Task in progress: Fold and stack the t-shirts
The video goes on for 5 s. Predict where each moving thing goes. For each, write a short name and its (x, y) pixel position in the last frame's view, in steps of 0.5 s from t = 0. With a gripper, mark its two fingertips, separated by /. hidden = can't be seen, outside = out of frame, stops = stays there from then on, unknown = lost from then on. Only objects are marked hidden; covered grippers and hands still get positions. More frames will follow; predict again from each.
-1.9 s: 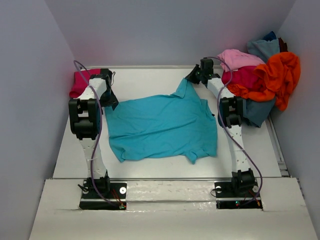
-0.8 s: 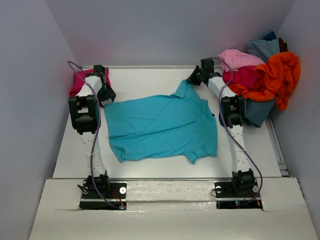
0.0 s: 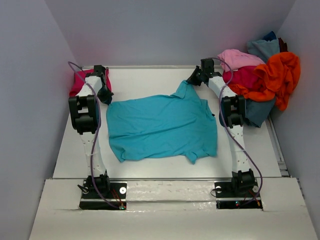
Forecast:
teal t-shirt: (165, 126) (165, 125) (165, 125) (165, 126) (166, 129) (167, 131) stops
robot's left gripper: (109, 104)/(109, 104) (107, 104)/(107, 104) (106, 102)/(106, 102) (108, 104)/(108, 104) (109, 110)/(109, 110) (110, 122)/(110, 122) (112, 124)/(112, 124) (113, 125)/(113, 125) (112, 127)/(115, 125) (110, 129)/(118, 124) (112, 122)/(119, 117)
robot's right gripper: (186, 81)/(187, 82) (188, 79)/(188, 79) (190, 77)/(190, 77) (196, 78)/(196, 78) (201, 90)/(201, 90) (205, 94)/(205, 94) (207, 108)/(207, 108) (207, 116)/(207, 116) (206, 120)/(206, 120) (206, 121)/(207, 121) (201, 108)/(209, 111)

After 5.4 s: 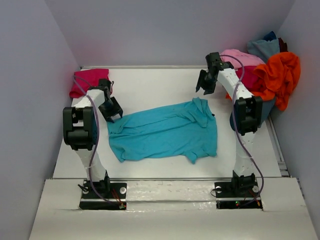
robot's right gripper: (196, 91)/(204, 94) (195, 93)/(202, 95) (195, 95)/(202, 97) (195, 97)/(202, 99) (189, 95)/(196, 96) (191, 98)/(197, 99) (194, 101)/(199, 101) (197, 102)/(197, 102) (204, 101)/(204, 101) (209, 99)/(209, 99) (215, 97)/(215, 97)

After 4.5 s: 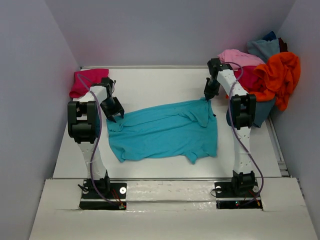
robot's right gripper: (208, 100)/(208, 100) (214, 97)/(214, 97) (217, 98)/(217, 98) (220, 99)/(220, 99) (211, 94)/(222, 99) (205, 95)/(215, 99) (204, 93)/(210, 96) (200, 97)/(205, 99) (202, 99)/(203, 99) (209, 100)/(209, 100) (213, 99)/(213, 100)

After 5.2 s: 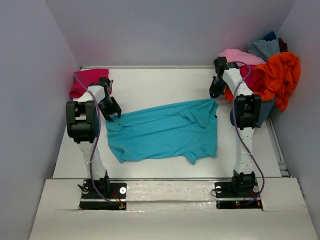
teal t-shirt: (167, 131) (167, 131) (167, 131) (166, 131) (165, 131) (164, 131) (163, 130) (161, 125) (161, 121) stops
robot's left gripper: (112, 121)/(119, 117) (112, 121)/(119, 117) (112, 121)/(119, 117) (111, 121)/(118, 117) (111, 120)/(118, 116) (111, 114)/(118, 110) (111, 113)/(118, 109) (111, 105)/(118, 101) (108, 97)/(119, 92) (111, 86)/(123, 81) (112, 117)/(124, 111)
robot's right gripper: (214, 99)/(214, 99) (214, 97)/(220, 99) (214, 97)/(220, 99) (215, 87)/(221, 90) (195, 98)/(202, 100) (195, 106)/(200, 108) (194, 109)/(200, 111) (194, 105)/(200, 107) (194, 97)/(200, 99) (196, 92)/(202, 94) (198, 109)/(204, 111)

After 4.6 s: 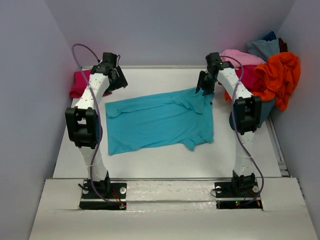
robot's left gripper: (111, 93)/(123, 87) (112, 116)/(124, 111) (112, 115)/(124, 110) (112, 115)/(124, 110) (112, 114)/(124, 109) (112, 114)/(123, 109) (112, 115)/(124, 110) (111, 115)/(123, 110) (110, 115)/(122, 110) (111, 119)/(122, 114) (111, 119)/(122, 114)
robot's right gripper: (196, 93)/(202, 95) (198, 110)/(204, 112) (200, 107)/(206, 109) (200, 94)/(206, 96) (202, 97)/(208, 99) (205, 96)/(205, 96) (208, 95)/(208, 95) (211, 96)/(211, 96) (208, 98)/(214, 99) (204, 94)/(208, 96) (200, 104)/(205, 106)

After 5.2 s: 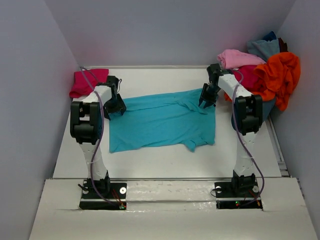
robot's left gripper: (110, 119)/(121, 114) (107, 119)/(119, 114) (102, 119)/(113, 114) (100, 121)/(110, 115) (105, 109)/(116, 104) (109, 110)/(119, 105) stops
robot's right gripper: (199, 106)/(203, 107) (198, 111)/(202, 112) (198, 111)/(202, 112) (199, 111)/(202, 112) (199, 111)/(202, 112) (199, 111)/(202, 112) (199, 111)/(203, 112) (196, 110)/(201, 112) (187, 108)/(192, 109) (187, 106)/(192, 106) (185, 107)/(190, 108)

